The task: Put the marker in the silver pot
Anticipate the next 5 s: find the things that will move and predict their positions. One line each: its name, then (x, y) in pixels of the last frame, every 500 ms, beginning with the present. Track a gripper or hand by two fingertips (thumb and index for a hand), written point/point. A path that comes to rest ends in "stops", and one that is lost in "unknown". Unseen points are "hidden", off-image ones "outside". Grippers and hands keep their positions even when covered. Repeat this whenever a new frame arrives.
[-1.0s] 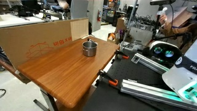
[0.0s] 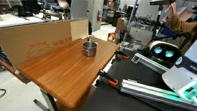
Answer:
human hand: (172, 4)/(169, 4) (162, 12)/(158, 12) (160, 24)/(157, 27) (162, 27)/(158, 31) (164, 29)/(160, 33) (166, 31)/(161, 35) (165, 31)/(161, 35) (166, 31)/(161, 35) (170, 25)/(166, 27) (179, 15)/(174, 16) (182, 7)/(177, 7)
gripper: (114, 1)/outside (107, 11)/(101, 8) (98, 23)/(89, 22) (96, 33)/(88, 33) (97, 36)/(89, 38) (97, 39)/(89, 42) (95, 41)/(90, 43) (94, 41)/(92, 42) (93, 41)/(92, 42) (91, 43)/(89, 44) (90, 41)/(88, 42)

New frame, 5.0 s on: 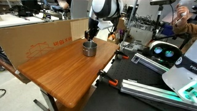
white marker with black cap: (91, 41) (92, 37) (93, 40) (93, 38) (92, 39) (89, 42) (87, 44) (86, 45) (85, 46) (88, 44) (87, 45)
human hand: (182, 7)/(177, 7) (186, 1)/(182, 2) (189, 2)/(185, 3) (185, 5)/(181, 5) (183, 9)/(178, 8) (181, 14)/(176, 14) (182, 11)/(177, 10) (182, 7)/(178, 6) (184, 3)/(179, 2) (179, 9)/(175, 10) (165, 27)/(160, 27)
gripper: (90, 41)/(88, 42) (90, 34)/(88, 35) (89, 37)/(87, 38) (90, 35)/(88, 36) (89, 36)/(87, 37) (86, 39)/(84, 40) (85, 41)/(81, 43) (87, 40)/(80, 44) (87, 39)/(80, 43) (89, 36)/(81, 38) (92, 34)/(85, 37)

